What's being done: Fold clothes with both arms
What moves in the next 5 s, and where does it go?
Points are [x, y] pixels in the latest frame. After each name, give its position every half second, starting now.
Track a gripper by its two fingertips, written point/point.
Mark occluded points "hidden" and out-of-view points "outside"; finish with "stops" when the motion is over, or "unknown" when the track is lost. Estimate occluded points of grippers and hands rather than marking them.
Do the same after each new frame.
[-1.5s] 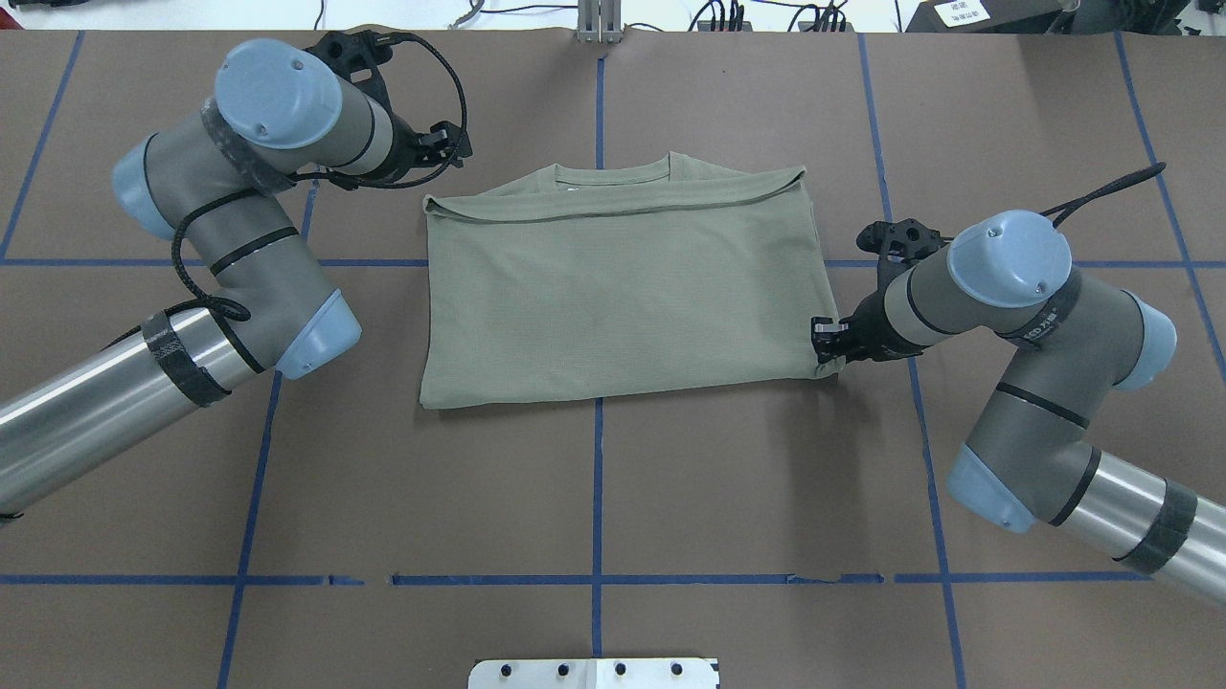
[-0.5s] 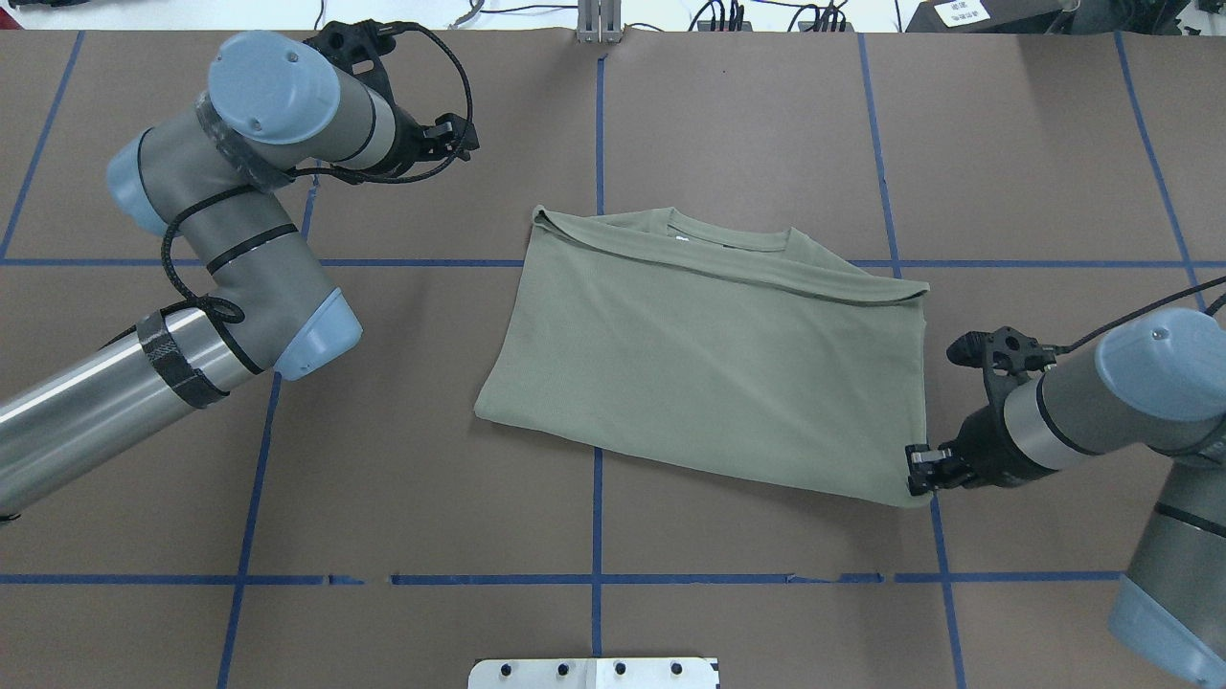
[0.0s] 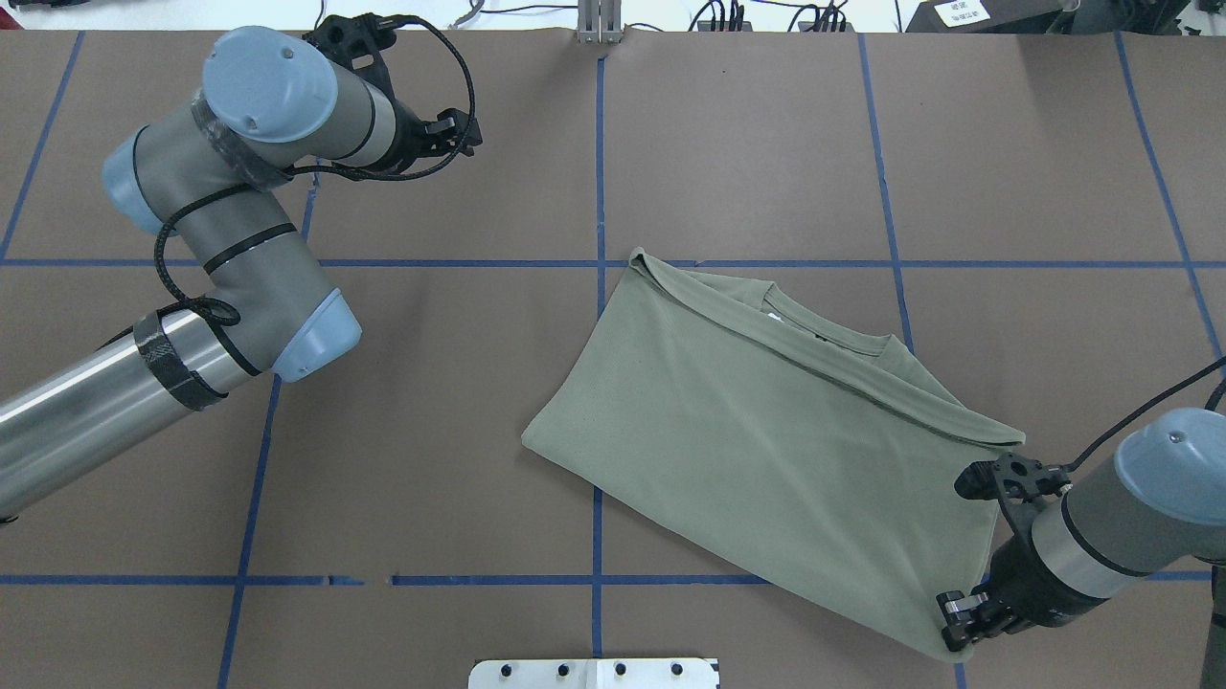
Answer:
olive green t-shirt: [782, 448] [782, 448] [782, 448] [782, 448] [782, 448] [782, 448] [765, 440] [712, 402] [644, 352] [619, 308] [614, 303]
robot's left gripper: [400, 169]/[467, 149] [408, 176]/[476, 157] [469, 318]/[534, 290] [511, 445]/[575, 410] [514, 460]/[574, 425] [539, 448]/[560, 436] [539, 414]/[543, 412] [477, 295]/[480, 293] [469, 189]/[473, 187] [507, 122]/[511, 121] [507, 101]/[527, 96]
robot's right gripper: [949, 632]/[952, 632] [926, 625]/[976, 622] [910, 466]/[980, 474] [900, 404]/[969, 416] [900, 399]/[969, 411] [904, 395]/[973, 407] [909, 390]/[978, 403] [909, 384]/[978, 398] [907, 382]/[976, 395] [905, 380]/[973, 394] [898, 376]/[967, 390]

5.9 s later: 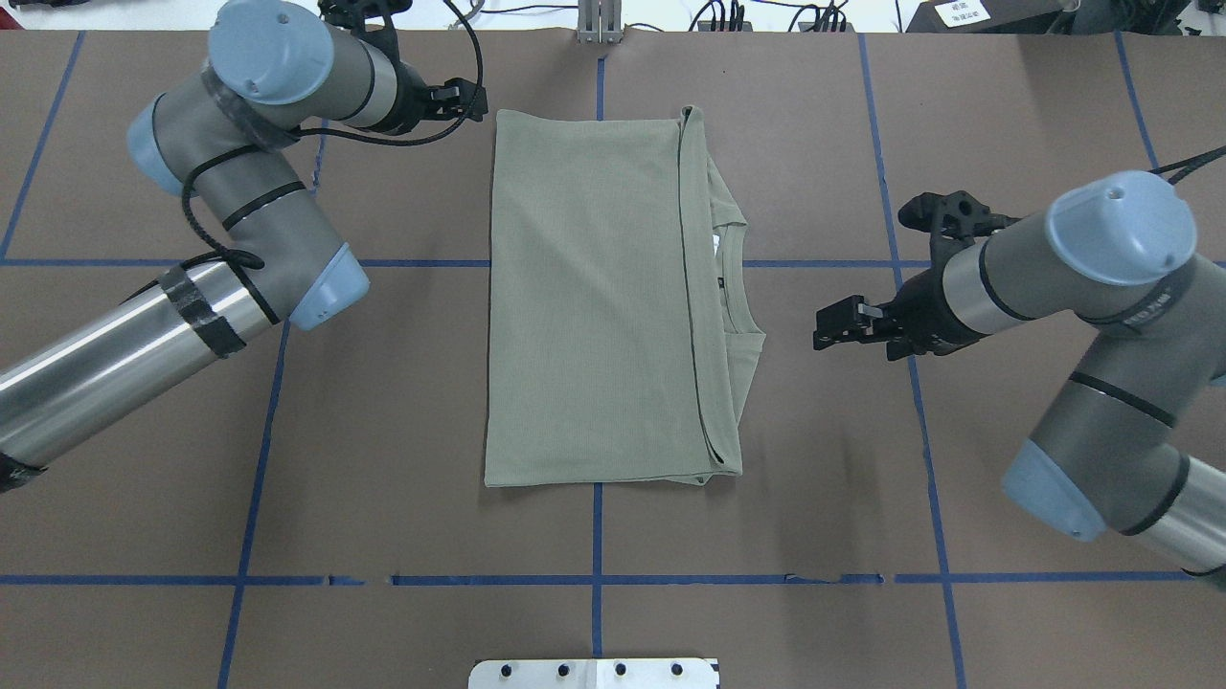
robot's left gripper: [412, 124]/[477, 115] [374, 161]/[442, 151] [361, 177]/[429, 168] [360, 179]/[429, 169] [361, 179]/[429, 169] [362, 178]/[431, 169] [364, 177]/[432, 168] [366, 177]/[435, 167] [368, 176]/[437, 166] stops
robot's right gripper: [817, 342]/[885, 352] [726, 316]/[797, 312] [686, 311]/[755, 301] [675, 316]/[741, 300] [685, 327]/[750, 309] [694, 333]/[758, 313] [701, 335]/[765, 316] [706, 332]/[771, 312] [710, 329]/[775, 310] [723, 323]/[788, 303] [753, 322]/[819, 301]

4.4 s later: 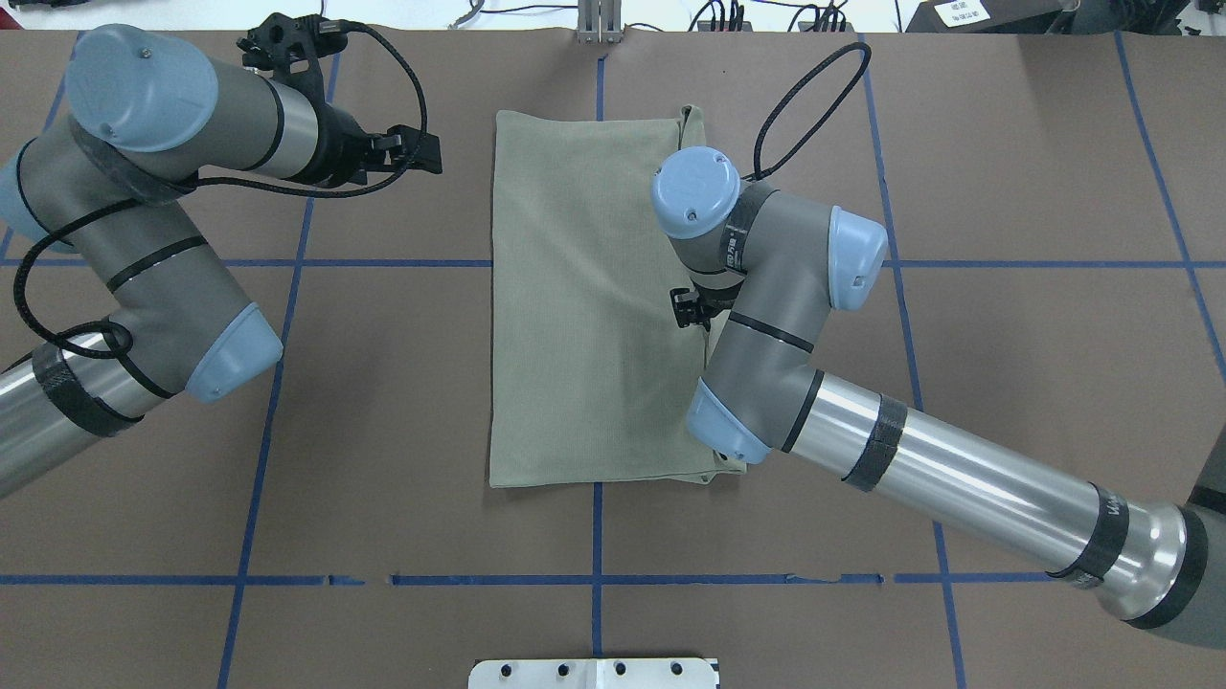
robot's left gripper: [370, 176]/[439, 166] [375, 178]/[443, 167] [383, 176]/[452, 165] [384, 175]/[453, 164] [403, 240]/[470, 225] [474, 393]/[538, 363] [497, 482]/[559, 443] [481, 491]/[544, 452] [480, 494]/[542, 456] [485, 490]/[539, 457] [497, 485]/[533, 462]
robot's right gripper: [718, 323]/[783, 304] [744, 322]/[809, 302] [775, 322]/[841, 299] [767, 301]/[834, 279] [741, 291]/[810, 269] [743, 307]/[816, 286] stops

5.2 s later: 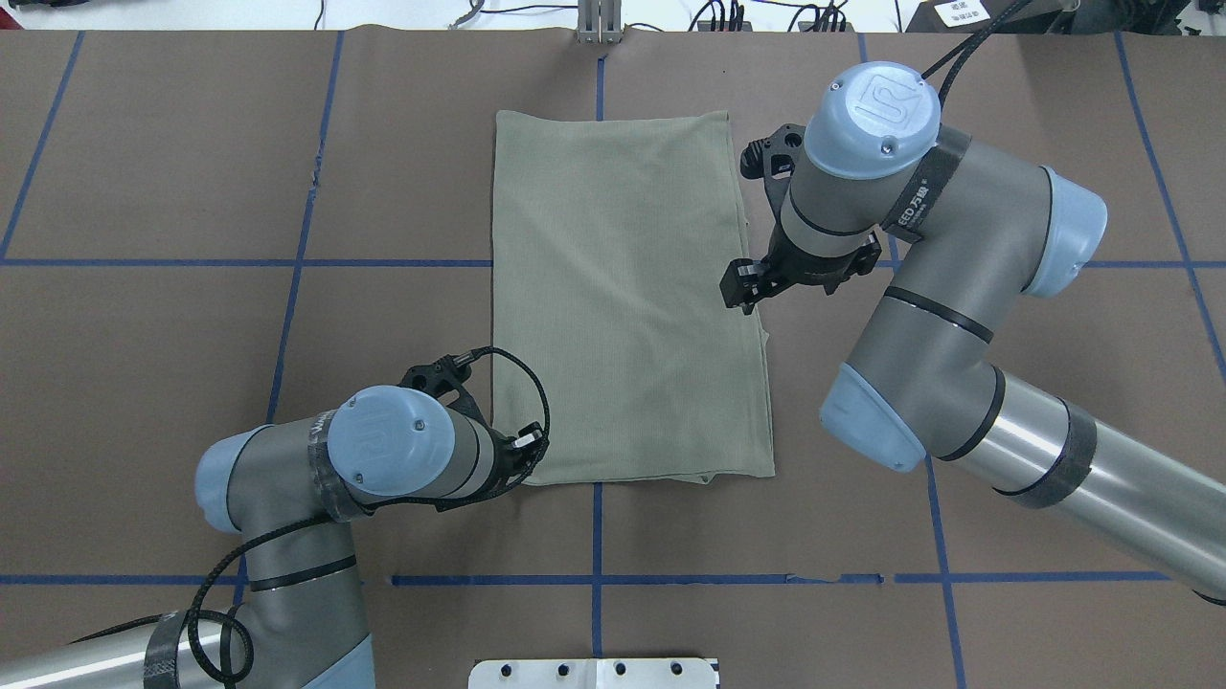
olive green t-shirt: [625, 302] [625, 302] [626, 313] [626, 320] [626, 320] [626, 320] [626, 321] [625, 322] [625, 324] [625, 327] [622, 336]
robot's left gripper: [504, 480]/[529, 465] [518, 470]/[521, 468] [528, 493]/[531, 491] [536, 497]/[539, 495] stops
robot's right gripper: [748, 307]/[823, 288] [748, 308]/[823, 289] [728, 331]/[807, 323] [698, 402]/[779, 413] [690, 447]/[765, 471] [691, 462]/[761, 495] [697, 470]/[764, 504] [697, 473]/[764, 507] [713, 485]/[742, 500] [720, 491]/[723, 492] [705, 483]/[708, 485]

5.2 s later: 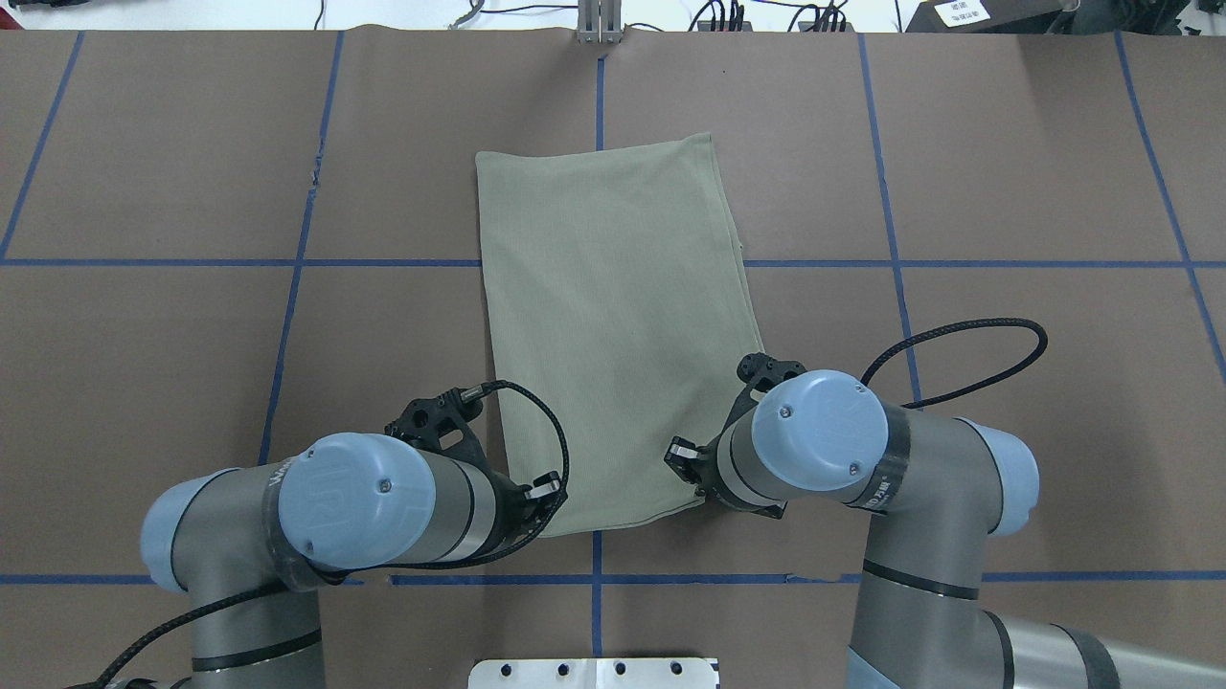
olive green t-shirt: [621, 341] [614, 345] [608, 348] [605, 342] [605, 325] [601, 312] stops
robot's left gripper: [535, 521]/[539, 519] [525, 598]/[529, 596] [515, 534]/[520, 533] [486, 388]/[490, 386] [496, 310]/[500, 309] [486, 257]/[490, 256] [463, 200]/[478, 193] [401, 168]/[468, 139] [295, 125]/[370, 110] [42, 48]/[126, 64] outside
robot's right gripper: [704, 489]/[707, 490] [703, 548]/[706, 550] [694, 487]/[698, 489] [684, 349]/[688, 352] [663, 268]/[666, 270] [647, 239]/[651, 241] [639, 199]/[654, 210] [632, 154]/[686, 197] [691, 138]/[754, 174] [894, 129]/[972, 140] [1161, 177]/outside

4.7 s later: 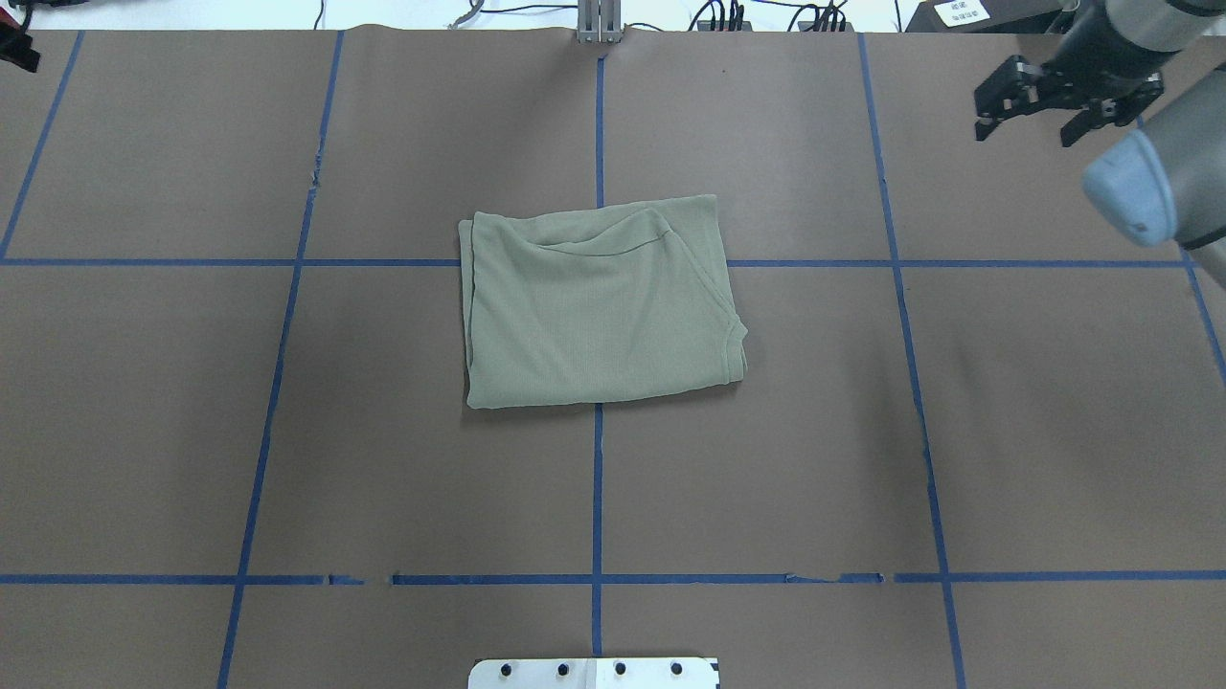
robot's left gripper: outside/[34, 66] outside outside outside outside outside outside outside outside stops
robot's right gripper: [978, 136]/[1057, 141] outside outside outside outside outside outside outside outside outside outside

